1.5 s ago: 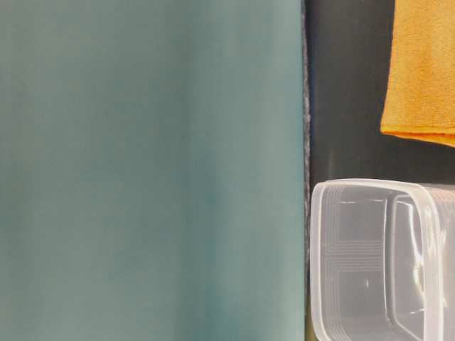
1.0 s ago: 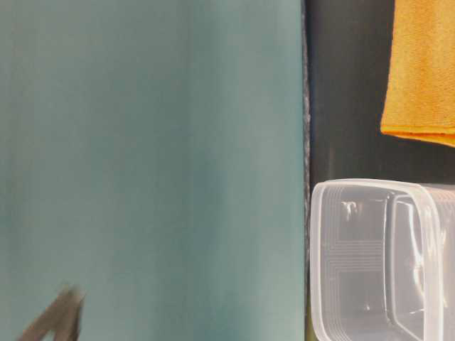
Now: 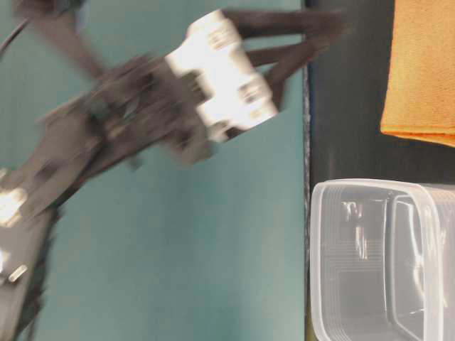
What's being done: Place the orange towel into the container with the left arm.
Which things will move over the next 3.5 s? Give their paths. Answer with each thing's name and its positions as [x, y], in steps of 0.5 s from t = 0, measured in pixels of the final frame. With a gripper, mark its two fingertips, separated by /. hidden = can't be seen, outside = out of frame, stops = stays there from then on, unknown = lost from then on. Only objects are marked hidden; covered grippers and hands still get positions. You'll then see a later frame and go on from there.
orange towel: [422, 72] [422, 78] [402, 69] [228, 125] [242, 233] [283, 259] [323, 263] [411, 259]
robot gripper: [346, 14]/[350, 27] [424, 17]/[425, 36] [405, 10]/[406, 24] [207, 109]/[208, 114] [217, 235]/[217, 238] [259, 269]/[259, 273] [277, 280]/[274, 281] [271, 272]/[257, 260]

